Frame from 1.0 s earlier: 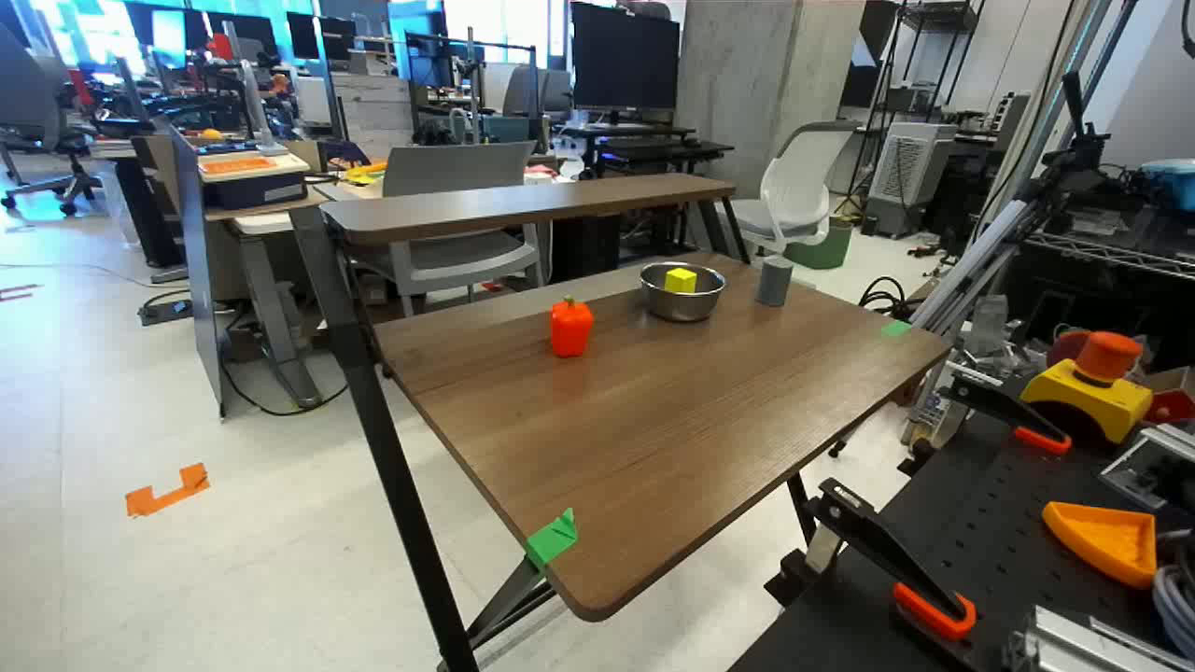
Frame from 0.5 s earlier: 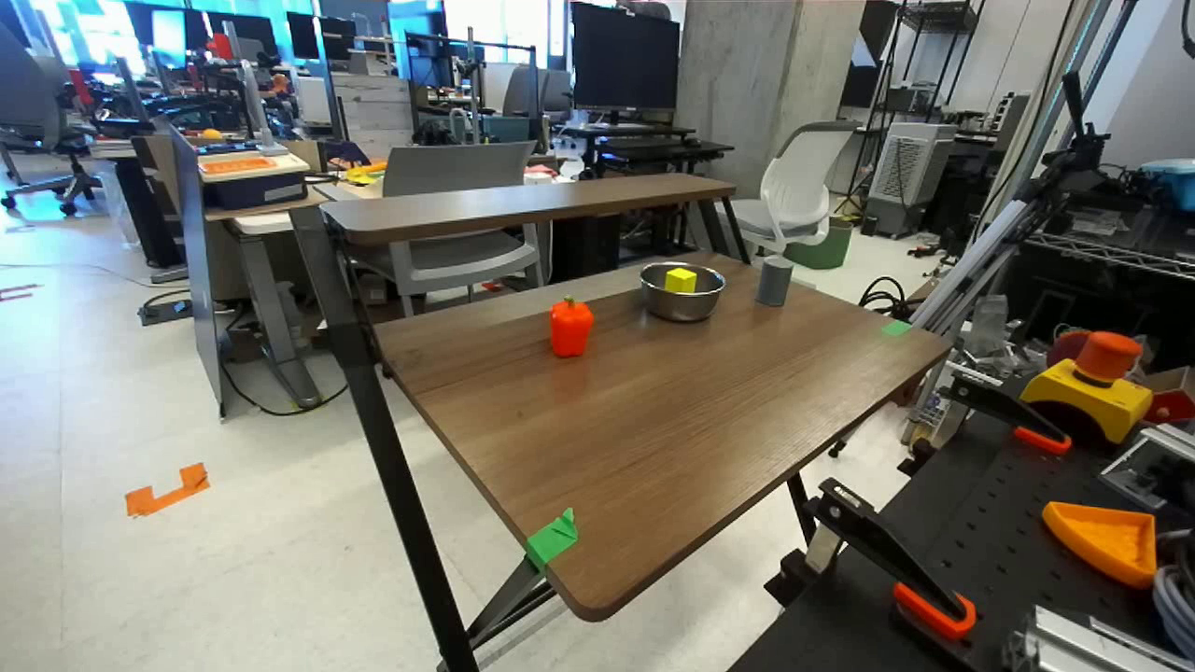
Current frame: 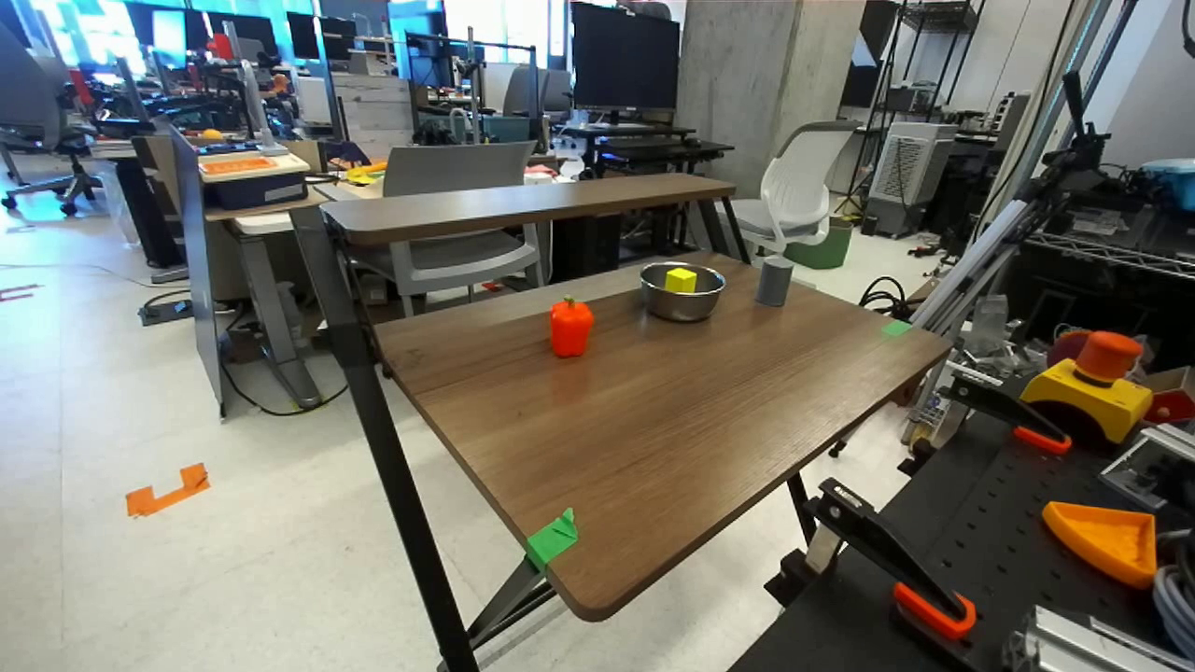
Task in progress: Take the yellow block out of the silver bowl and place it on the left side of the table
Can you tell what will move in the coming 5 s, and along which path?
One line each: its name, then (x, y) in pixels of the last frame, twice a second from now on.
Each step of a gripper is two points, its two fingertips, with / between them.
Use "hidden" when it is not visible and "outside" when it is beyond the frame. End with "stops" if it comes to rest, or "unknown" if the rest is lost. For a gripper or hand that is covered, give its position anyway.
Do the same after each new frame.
yellow block: (680, 289) (680, 289) (680, 289) (680, 289) (680, 289) (680, 289) (680, 289) (680, 289) (685, 283) (673, 231) (685, 248)
gripper: outside (993, 80)/(921, 75) (816, 164)/(749, 178) (742, 197)/(680, 211) (709, 234)/(649, 248) (707, 252)/(646, 266) (712, 254)/(653, 266) (709, 276)/(663, 286) (694, 279)/(673, 284) (674, 207)/(651, 209) (689, 230)/(668, 234)

